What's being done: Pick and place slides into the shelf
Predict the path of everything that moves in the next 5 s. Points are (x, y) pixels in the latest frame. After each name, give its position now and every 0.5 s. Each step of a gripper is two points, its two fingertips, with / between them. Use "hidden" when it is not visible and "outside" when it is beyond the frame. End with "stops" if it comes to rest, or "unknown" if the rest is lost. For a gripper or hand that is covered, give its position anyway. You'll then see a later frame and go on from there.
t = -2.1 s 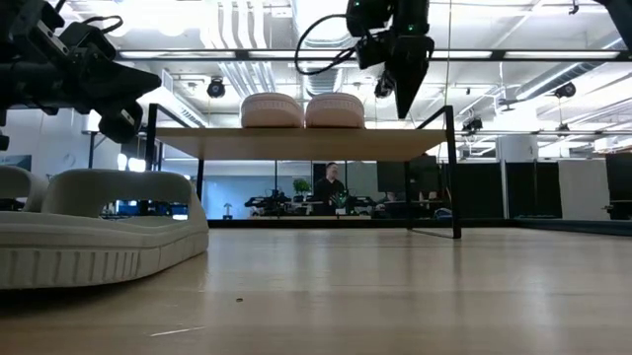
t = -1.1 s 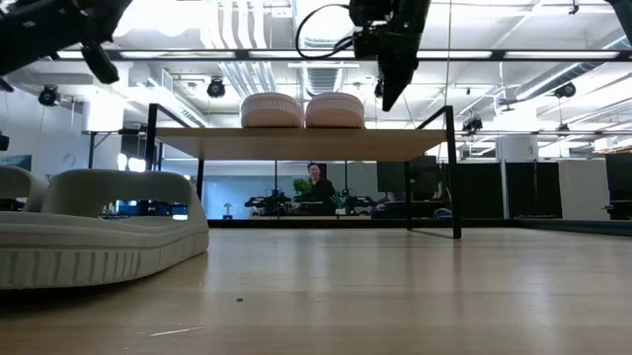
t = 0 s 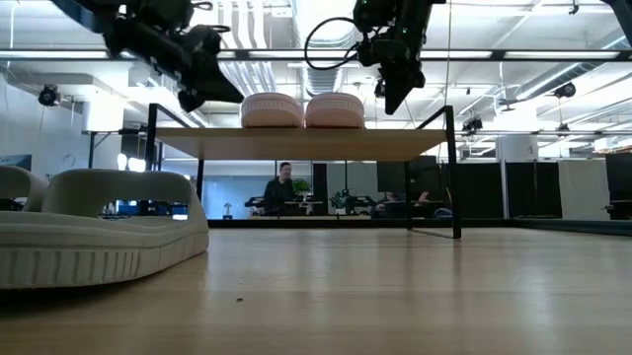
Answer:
robot's left gripper: (242, 94)/(242, 94) (254, 113)/(254, 113) (247, 108)/(247, 108) (202, 50)/(202, 50) outside outside outside outside outside outside outside
robot's right gripper: (389, 114)/(389, 114) (388, 114)/(388, 114) (390, 114)/(390, 114) (394, 78)/(394, 78) (410, 84)/(410, 85) (424, 83)/(424, 84) (434, 66)/(434, 68) stops

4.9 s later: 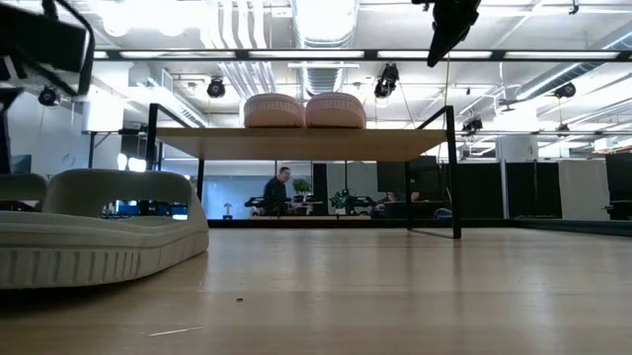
white slide sandal: (99, 231) (130, 242) (208, 240) (255, 240) stops
white slide sandal: (16, 212) (30, 223) (79, 219) (108, 219) (107, 225) (107, 228) (107, 228) (107, 228) (107, 228) (107, 228) (186, 221)
robot's left gripper: outside (90, 176)/(88, 178) (220, 170)/(221, 170) (203, 123)/(204, 119) (198, 152)/(199, 145) (180, 79)/(173, 36) outside outside outside outside (97, 274)/(95, 275)
robot's right gripper: (429, 64)/(429, 67) (432, 67)/(432, 70) (444, 72)/(443, 74) (445, 72)/(444, 74) (445, 72)/(444, 74) (446, 72)/(445, 74) (463, 56)/(461, 62) (513, 68)/(513, 68) (523, 61)/(523, 61) (505, 49)/(505, 49) (499, 67)/(499, 67)

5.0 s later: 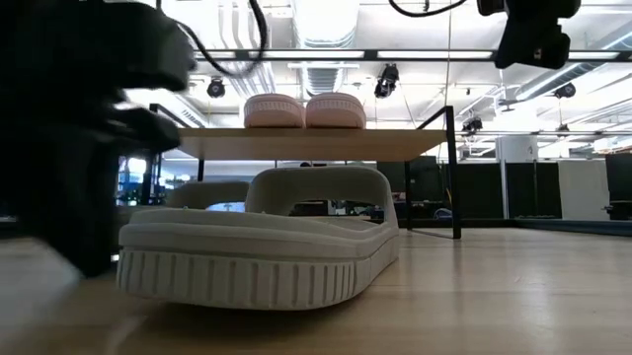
white slide sandal: (258, 240) (258, 240) (258, 240) (258, 240) (258, 240) (258, 240) (258, 240) (258, 240) (265, 240) (299, 234) (355, 223)
white slide sandal: (186, 221) (243, 218) (257, 217) stops
robot's left gripper: (97, 274)/(95, 275) (254, 231)/(254, 231) (258, 189)/(258, 189) (196, 31)/(195, 30) outside outside outside outside outside outside outside
robot's right gripper: (499, 67)/(499, 67) (486, 82)/(486, 82) (477, 81)/(477, 81) (467, 39)/(467, 39) outside outside outside (138, 143)/(138, 143) (168, 199)/(168, 199) (225, 252)/(225, 252) (327, 225)/(327, 225)

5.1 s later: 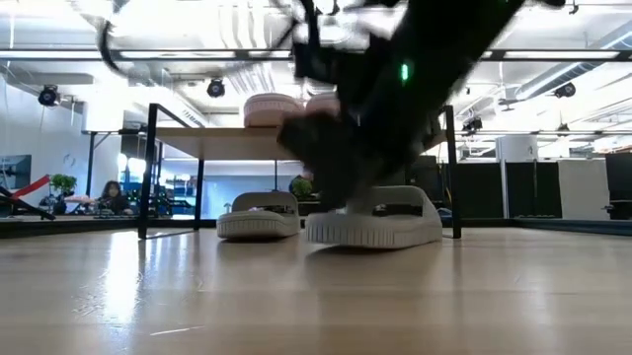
white slide sandal: (373, 219) (373, 219) (373, 219) (373, 219) (365, 218) (357, 218) (356, 218) stops
robot's right gripper: (328, 206)/(328, 206) (438, 132)/(438, 132) (520, 255)/(520, 255) (479, 214)/(479, 214) (410, 216)/(410, 216) (398, 171)/(398, 171) (400, 188)/(400, 188) (348, 229)/(348, 229) (339, 212)/(339, 212) (332, 137)/(332, 137) outside

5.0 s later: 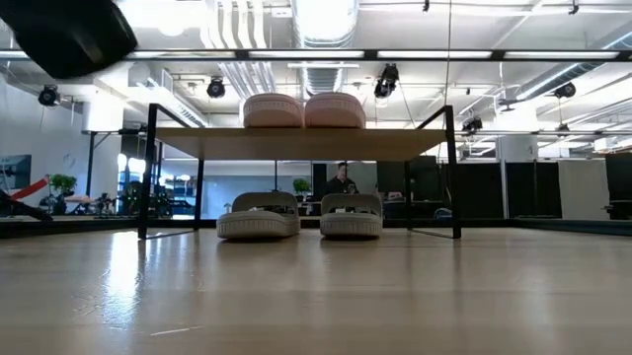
robot's left gripper: outside (168, 143)/(168, 143) outside outside outside outside outside outside outside (145, 53)/(145, 53) (147, 66)/(147, 66)
robot's right gripper: outside outside outside outside outside outside outside outside outside outside (521, 41)/(521, 41)

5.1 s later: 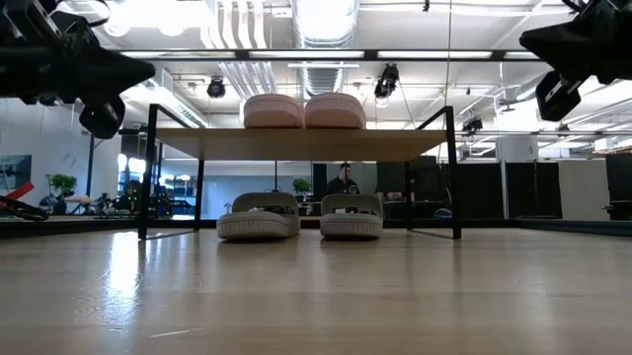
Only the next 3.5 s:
robot's left gripper: (147, 68)/(147, 68) (150, 79)/(150, 79) (151, 85)/(151, 85) stops

